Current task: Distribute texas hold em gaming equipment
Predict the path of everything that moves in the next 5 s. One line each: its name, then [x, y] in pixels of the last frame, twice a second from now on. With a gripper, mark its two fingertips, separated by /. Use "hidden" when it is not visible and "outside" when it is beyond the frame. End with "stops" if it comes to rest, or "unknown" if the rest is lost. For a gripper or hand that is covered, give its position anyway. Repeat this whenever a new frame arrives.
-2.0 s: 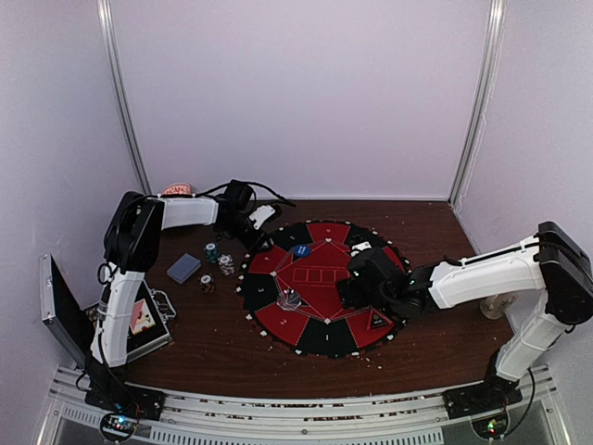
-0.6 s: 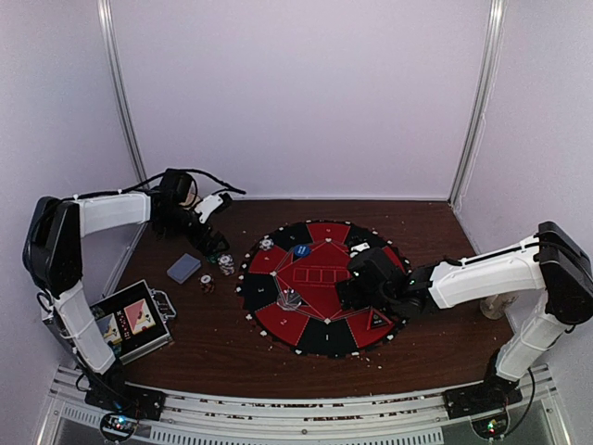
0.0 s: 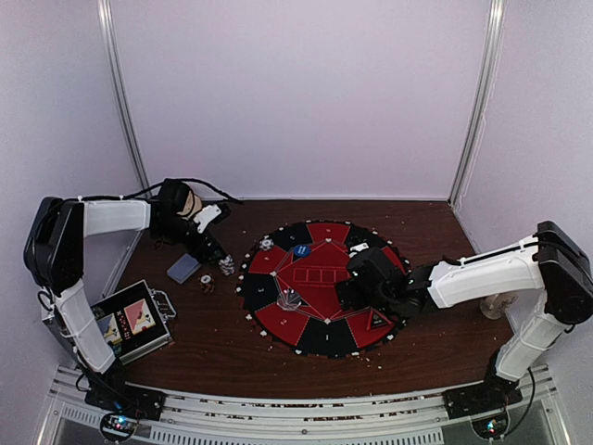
blue and white poker chips: [225, 261] [225, 261] [225, 261] [226, 261] [226, 261] [241, 256] [260, 250] [281, 245] [311, 268] [330, 292] [329, 293]
robot's left gripper: [213, 240]/[226, 257] [219, 252]/[230, 268] [220, 255]/[229, 268] [221, 259]/[228, 270] [222, 258]/[228, 267] [219, 253]/[225, 262] [232, 248]/[237, 258] [276, 244]/[280, 254] [314, 265]/[317, 276] [325, 290]/[328, 300] [323, 280]/[331, 307]
robot's right gripper: [339, 288]/[374, 275] [339, 288]/[374, 275] [339, 288]/[374, 275] [339, 288]/[374, 275] [339, 288]/[374, 275] [339, 288]/[374, 275] [348, 273]/[385, 264] [367, 262]/[404, 258] [376, 258]/[413, 257] stops

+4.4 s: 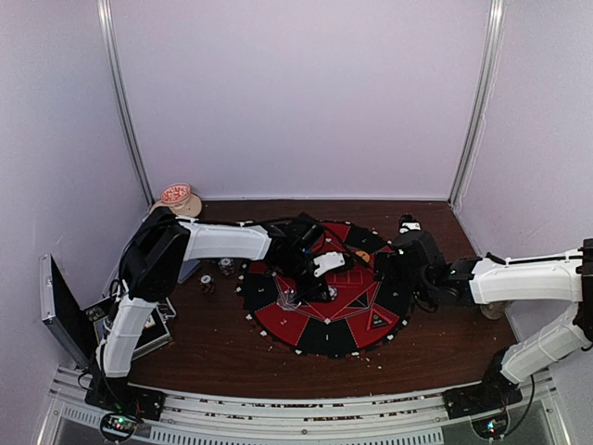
robot's left gripper: [326, 289]/[329, 300] [323, 281]/[331, 308] [285, 211]/[298, 241] [209, 243]/[225, 266] [203, 235]/[222, 261] [200, 230]/[220, 255] [198, 228]/[219, 253] stops
robot's right gripper: [377, 257]/[413, 257] [377, 257]/[414, 257] [353, 256]/[389, 252] [316, 284]/[346, 273] [312, 297]/[339, 285] [311, 297]/[334, 286] [312, 297]/[335, 287] [315, 298]/[336, 290] [317, 298]/[335, 291] [320, 297]/[333, 292] [323, 297]/[335, 293]

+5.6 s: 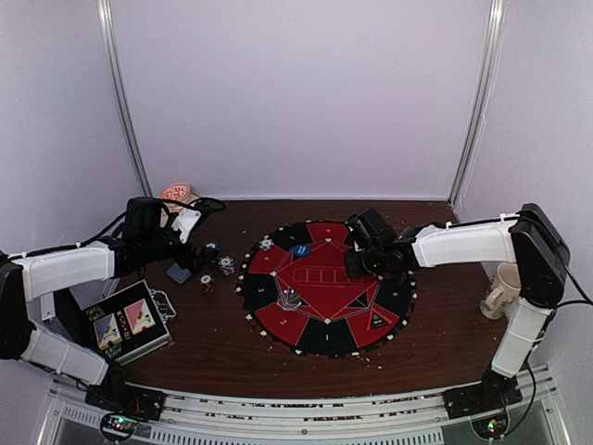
robot's right gripper: [348, 264]/[361, 261] [366, 241]/[379, 240] [375, 239]/[388, 238] [380, 237]/[393, 237] [380, 249]/[392, 250] [377, 252]/[389, 253] stops

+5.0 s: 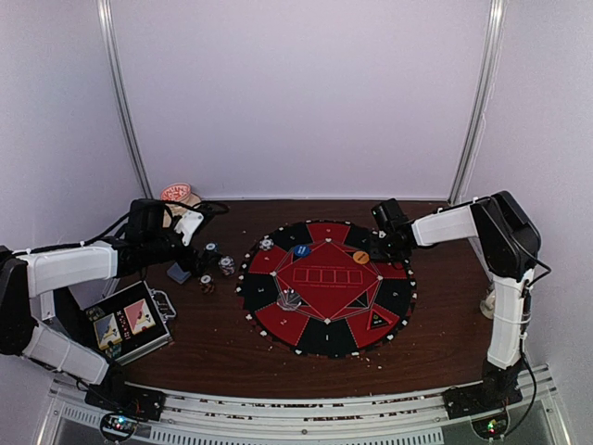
robot's left gripper: [199, 231]/[221, 256] [199, 231]/[221, 256] [194, 230]/[216, 255] [181, 230]/[204, 251] [183, 230]/[203, 247] [195, 242]/[210, 262] [206, 253]/[221, 273] [211, 251]/[226, 270] [214, 249]/[229, 267] [216, 251]/[228, 268] [220, 256]/[231, 272]
robot's right gripper: [373, 252]/[385, 253] [367, 251]/[387, 252] [368, 209]/[399, 211] [368, 266]/[400, 262] [360, 267]/[391, 263] [359, 271]/[390, 266] stops

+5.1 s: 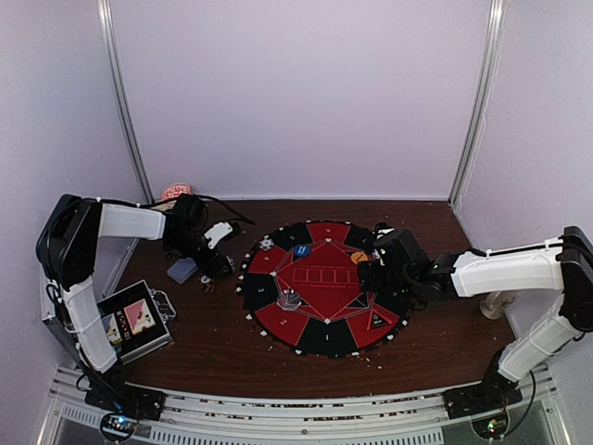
blue and white poker chips: [226, 264] [226, 264] [226, 264] [226, 263] [225, 253] [244, 283] [260, 305] [269, 307] stops
robot's left gripper: [220, 257]/[231, 273] [220, 255]/[231, 270] [222, 258]/[231, 269] [223, 259]/[229, 267] [222, 250]/[228, 259] [243, 279]/[245, 291] [257, 303]/[258, 316] [269, 301]/[270, 314] [270, 304]/[271, 317] [268, 293]/[270, 321] [228, 215]/[241, 246]

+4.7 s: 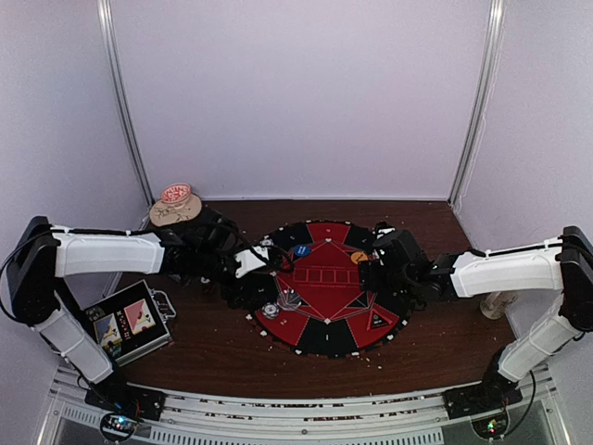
robot's left gripper: [259, 267]/[264, 300] [216, 197]/[232, 221] [213, 215]/[228, 235] [212, 228]/[225, 245] [211, 234]/[222, 250] [211, 237]/[220, 251] [210, 241]/[219, 252] [210, 242]/[218, 254] [208, 237]/[217, 250] stops

